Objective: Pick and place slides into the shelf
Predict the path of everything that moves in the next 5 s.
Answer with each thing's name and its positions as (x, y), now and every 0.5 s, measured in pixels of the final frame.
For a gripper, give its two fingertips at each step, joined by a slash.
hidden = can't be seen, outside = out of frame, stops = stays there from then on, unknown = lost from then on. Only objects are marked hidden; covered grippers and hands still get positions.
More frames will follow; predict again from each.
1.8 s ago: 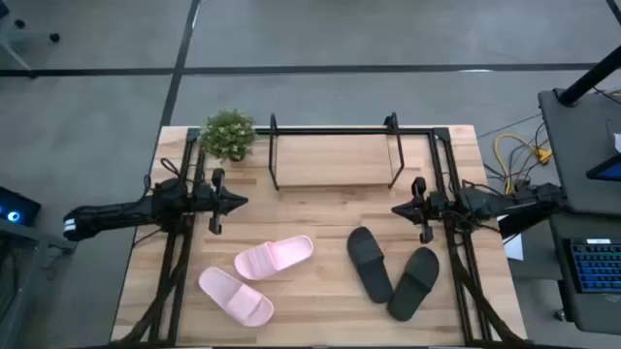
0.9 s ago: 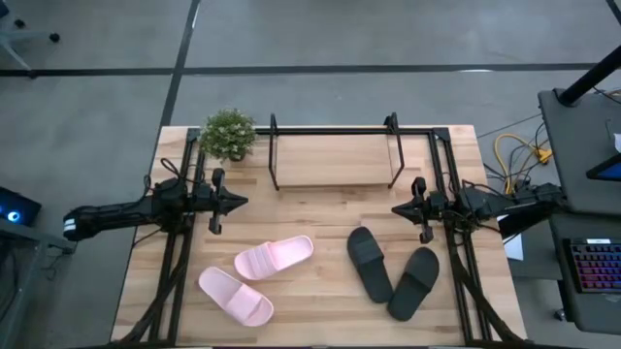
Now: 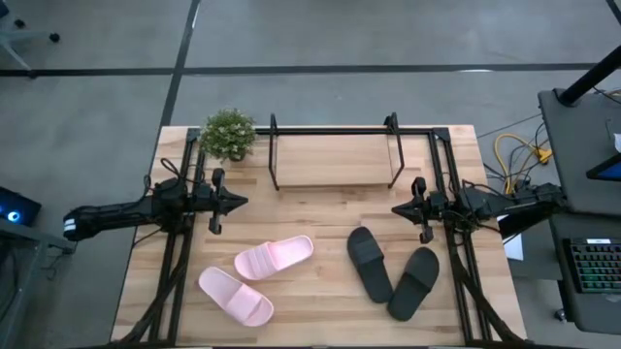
robot's left gripper: (250, 203)/(250, 203) (250, 203)/(250, 203) (250, 200)/(250, 200) (250, 195)/(250, 195) (235, 167)/(235, 167) (243, 169)/(243, 171) (245, 163)/(244, 169) (247, 164)/(246, 170) stops
robot's right gripper: (391, 210)/(391, 210) (391, 210)/(391, 210) (391, 210)/(391, 210) (394, 206)/(394, 206) (411, 180)/(410, 179) (405, 185)/(404, 177) (408, 190)/(410, 180) (406, 214)/(407, 206) (409, 239)/(411, 233) (419, 246)/(424, 240) (416, 263)/(418, 258)

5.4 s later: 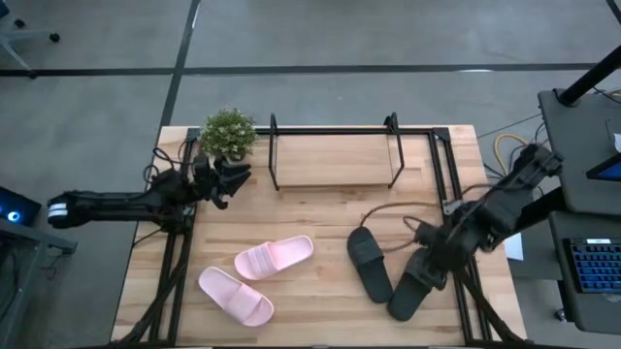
robot's right gripper: (420, 276)/(424, 269) (410, 290)/(415, 281) (410, 284)/(416, 276) (412, 289)/(418, 281) (410, 286)/(416, 278) (410, 282)/(416, 276) (411, 281)/(417, 275) stops

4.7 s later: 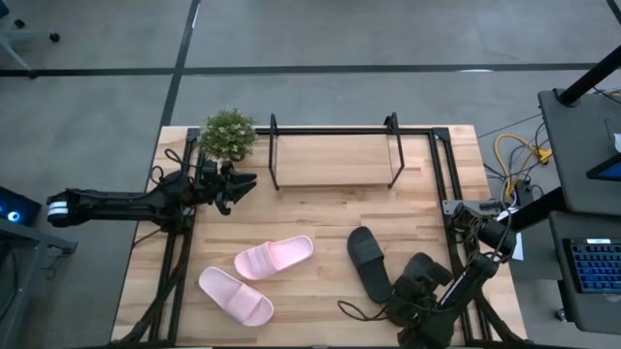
black slide sandal: (411, 290) (410, 292) (408, 293) (408, 293) (406, 293) (403, 294) (400, 295) (395, 288) (386, 269) (379, 252) (374, 236)
robot's right gripper: (415, 279)/(415, 279) (414, 278)/(414, 278) (412, 280)/(412, 280) (412, 280)/(413, 280) (409, 278)/(409, 278) (408, 280)/(408, 280) (406, 278)/(406, 278) (400, 268)/(400, 268) (390, 250)/(390, 250) (383, 231)/(383, 231) (380, 218)/(380, 218)

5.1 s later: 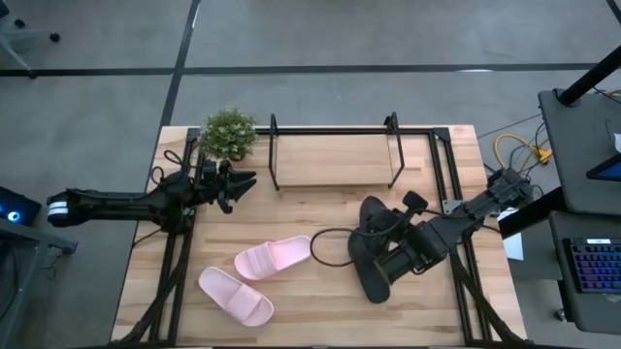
black slide sandal: (374, 233) (372, 208) (371, 186) (369, 166) (366, 152) (367, 141) (370, 135) (371, 130) (370, 127) (368, 133) (370, 139)
robot's right gripper: (380, 213)/(380, 213) (379, 190)/(379, 190) (376, 167)/(376, 167) (372, 146)/(372, 146) (369, 133)/(369, 133) (367, 123)/(367, 123) (368, 117)/(368, 117) (368, 114)/(368, 114) (368, 113)/(368, 113) (365, 118)/(365, 118) (368, 124)/(368, 124)

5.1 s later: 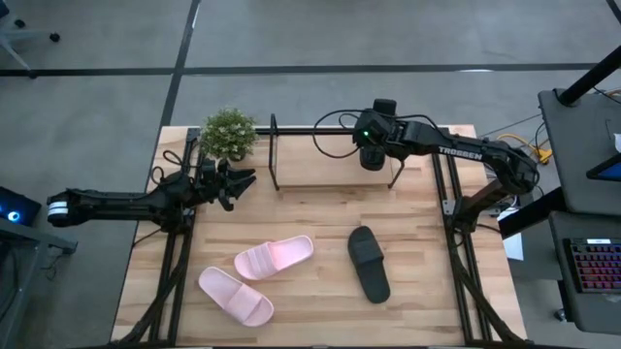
black slide sandal: (371, 140) (371, 144) (372, 147) (372, 150) stops
robot's right gripper: (370, 124)/(370, 124) (370, 131)/(370, 131) (369, 133)/(369, 133) (369, 136)/(369, 136) (369, 138)/(369, 138) (370, 141)/(370, 141) (370, 143)/(370, 143) (369, 144)/(369, 144) (368, 144)/(368, 144) (370, 147)/(370, 144) (373, 148)/(376, 139)

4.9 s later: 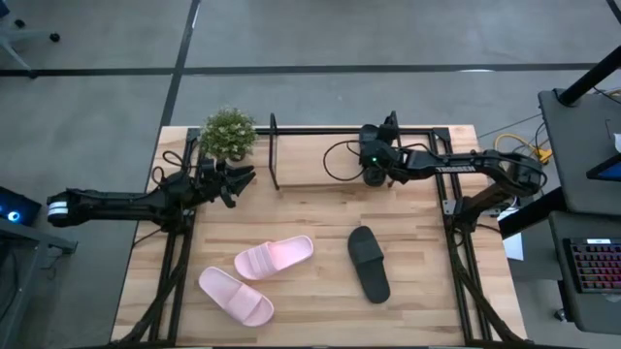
robot's right gripper: (372, 148)/(374, 139) (376, 146)/(380, 137) (375, 148)/(380, 139) (367, 150)/(374, 142) (373, 179)/(374, 171) (386, 220)/(384, 213) (395, 238)/(393, 232) (407, 258)/(405, 253) (407, 275)/(406, 269) (400, 283)/(399, 275) (402, 289)/(401, 278)

